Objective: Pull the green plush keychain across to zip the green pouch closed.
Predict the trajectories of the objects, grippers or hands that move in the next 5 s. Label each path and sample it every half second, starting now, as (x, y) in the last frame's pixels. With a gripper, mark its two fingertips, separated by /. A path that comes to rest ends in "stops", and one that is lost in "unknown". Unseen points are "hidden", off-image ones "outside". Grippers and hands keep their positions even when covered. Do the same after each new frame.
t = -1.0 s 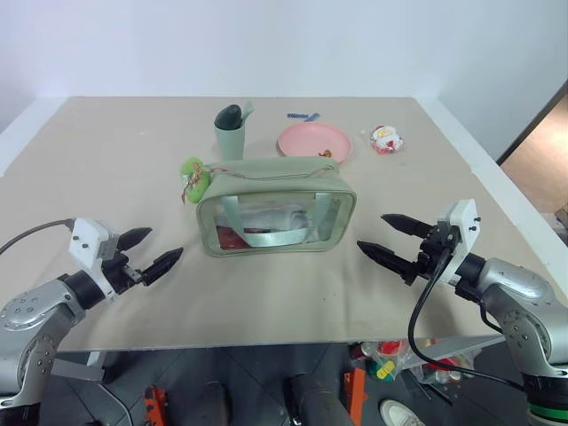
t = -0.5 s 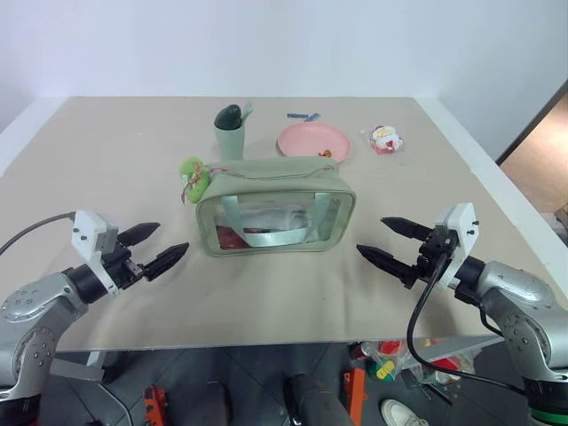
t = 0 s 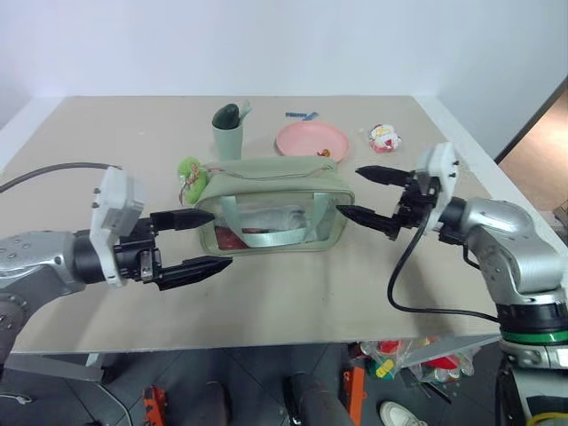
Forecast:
green pouch with clear window: (276, 207) (284, 210) (296, 213) (292, 214) (288, 214) (287, 215) (287, 215) (287, 215) (287, 215) (288, 215) (299, 216)
green plush keychain: (194, 179) (204, 179) (216, 181) (213, 178) (210, 176) (230, 171) (288, 180) (276, 172) (273, 170) (273, 169) (283, 168)
left gripper: (215, 217)/(233, 259) (204, 210)/(225, 246) (179, 199)/(204, 223) (189, 186)/(205, 201) (199, 172)/(206, 180) (226, 161)/(229, 165) (288, 167)/(290, 171) (234, 169)/(250, 199) (218, 182)/(234, 202) (227, 195)/(232, 201) (236, 194)/(240, 199)
right gripper: (355, 170)/(336, 207) (355, 186)/(343, 206) (359, 198)/(352, 207) (356, 199)/(349, 208) (353, 200)/(346, 209) (351, 201)/(344, 209) (350, 201)/(343, 209) (350, 201)/(343, 209) (350, 199)/(343, 208) (353, 184)/(343, 211) (280, 138)/(267, 180)

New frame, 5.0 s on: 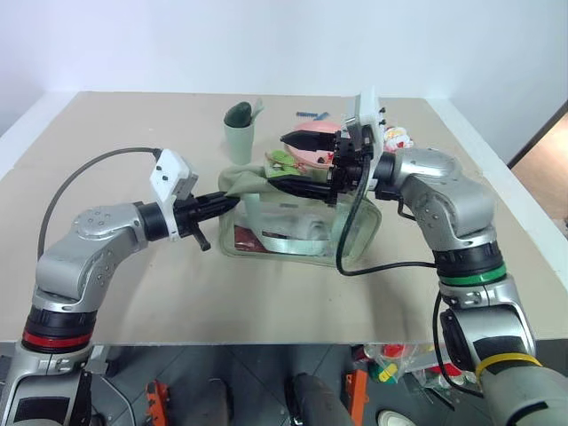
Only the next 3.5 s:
green pouch with clear window: (299, 216) (300, 216) (303, 216) (309, 208) stops
green plush keychain: (283, 168) (286, 169) (285, 166) (302, 143) (360, 170) (387, 201) (388, 209) hidden
left gripper: (236, 194)/(240, 199) (238, 193)/(242, 198) (241, 193)/(246, 196) (246, 187)/(250, 191) (247, 182)/(251, 186) (251, 179)/(255, 183) (247, 177)/(254, 184) (235, 172)/(254, 189)
right gripper: (280, 138)/(267, 180) (281, 148)/(272, 194) (274, 159)/(272, 165) (298, 136)/(296, 143) (352, 164)/(349, 170) (379, 194)/(377, 202) (382, 200)/(377, 209) (389, 181)/(377, 199)

